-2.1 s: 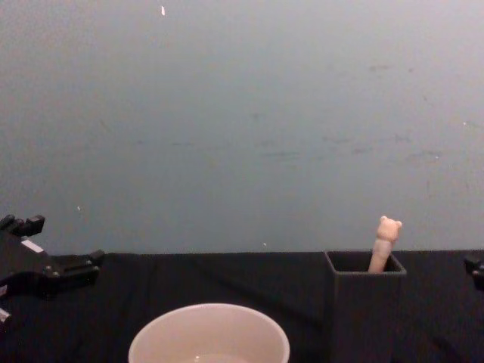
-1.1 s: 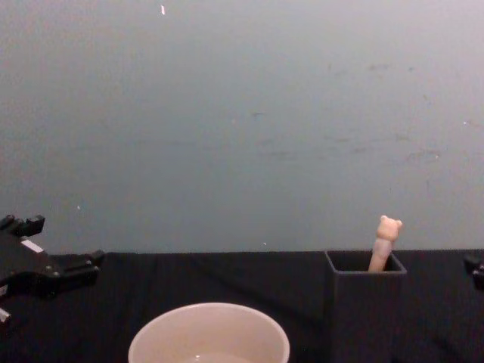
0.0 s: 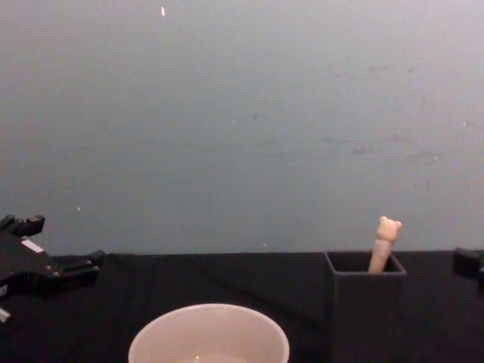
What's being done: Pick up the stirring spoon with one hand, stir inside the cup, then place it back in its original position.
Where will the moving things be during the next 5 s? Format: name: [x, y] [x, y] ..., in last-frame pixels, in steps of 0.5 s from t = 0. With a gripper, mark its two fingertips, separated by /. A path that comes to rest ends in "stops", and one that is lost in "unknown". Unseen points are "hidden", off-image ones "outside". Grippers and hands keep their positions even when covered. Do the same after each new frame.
spoon with bear-shaped handle: [370, 289] [370, 289] [370, 289] [370, 289] [370, 289] [370, 289] [370, 289] [375, 288] [376, 287] [378, 269] [383, 225]
robot's right gripper: [458, 259]/outside [396, 249]/[440, 224] [368, 234]/[412, 220] [361, 234]/[405, 225] [360, 238]/[405, 229] [361, 238]/[405, 228] [366, 236]/[397, 229] [379, 234]/[390, 231] [379, 234]/[390, 232] [378, 230]/[388, 227] [394, 169]/[404, 169]

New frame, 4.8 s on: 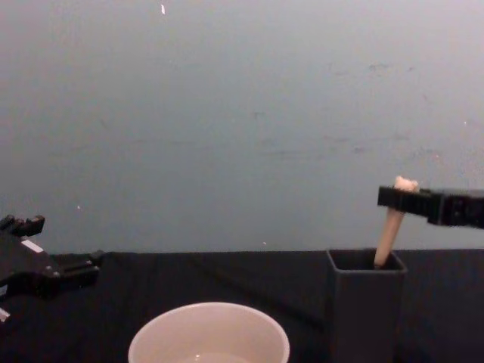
spoon with bear-shaped handle: [380, 256] [388, 179] [346, 173] [297, 226] [269, 297] [218, 323] [203, 299] [239, 284] [248, 309] [217, 313] [220, 298]
robot's right gripper: [386, 195]/[396, 195] [409, 113]/[418, 116] [384, 72]/[393, 77] [310, 149]/[320, 150] [273, 225]/[283, 220] [219, 254]/[231, 248] [197, 230]/[209, 225] [235, 210]/[247, 207] [247, 237]/[259, 232] [205, 248]/[217, 243] [212, 222]/[225, 218]

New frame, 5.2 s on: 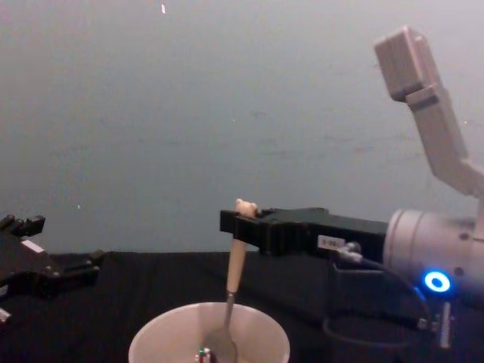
spoon with bear-shaped handle: [231, 290] [247, 316] [212, 317] [215, 283] [262, 277] [247, 316] [225, 294] [250, 251] [298, 201] [363, 150] [403, 172]
robot's right gripper: [229, 220]/[241, 217] [252, 242]/[264, 238] [206, 247]/[219, 243] [207, 210]/[220, 208] [263, 208]/[274, 205] [243, 242]/[254, 238] [215, 213]/[228, 211] [254, 184]/[266, 184] [310, 123]/[321, 129] [394, 78]/[404, 85] [435, 97]/[444, 103]

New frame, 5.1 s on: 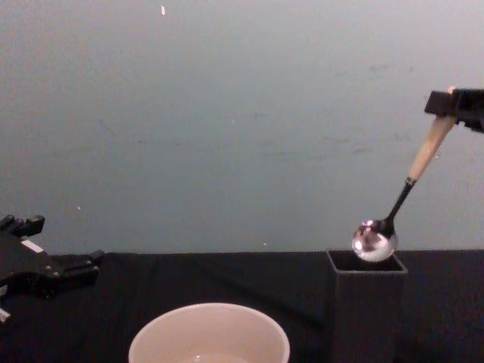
spoon with bear-shaped handle: [411, 177] [392, 213] [383, 251] [379, 276] [378, 285] stops
robot's right gripper: [434, 107]/[443, 112] [410, 147]/[420, 151] [389, 191]/[400, 193] [382, 220]/[393, 221] [380, 233]/[391, 233] [380, 232]/[391, 232] [374, 230]/[394, 231] [362, 230]/[405, 231] [362, 216]/[410, 216] [418, 134]/[480, 135] [435, 252]/outside

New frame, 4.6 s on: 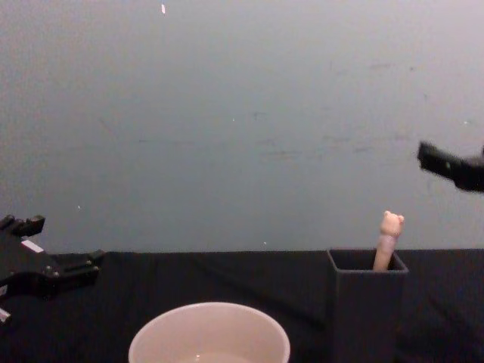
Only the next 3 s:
robot's right gripper: [426, 154]/outside [435, 263]/outside stops

